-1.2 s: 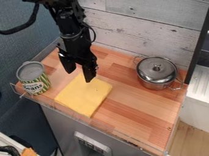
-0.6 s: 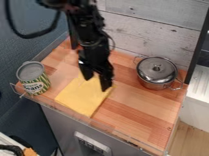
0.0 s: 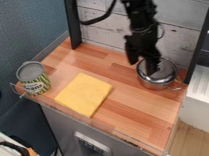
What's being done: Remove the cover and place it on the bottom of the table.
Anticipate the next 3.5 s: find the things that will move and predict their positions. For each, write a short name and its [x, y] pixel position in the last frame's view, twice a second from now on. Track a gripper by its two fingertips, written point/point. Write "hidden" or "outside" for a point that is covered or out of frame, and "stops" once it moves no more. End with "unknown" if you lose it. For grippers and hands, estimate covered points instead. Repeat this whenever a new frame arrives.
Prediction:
steel pot lid: [157, 70] [157, 70] [158, 70] [161, 69] [158, 76] [137, 102] [132, 112] [130, 113]
black robot gripper: [133, 64]/[150, 75] [149, 62]/[165, 72] [153, 65]/[163, 71] [158, 66]/[164, 69] [156, 73]/[161, 77] [135, 99]/[140, 103] [130, 109]/[135, 113] [128, 110]/[134, 114]

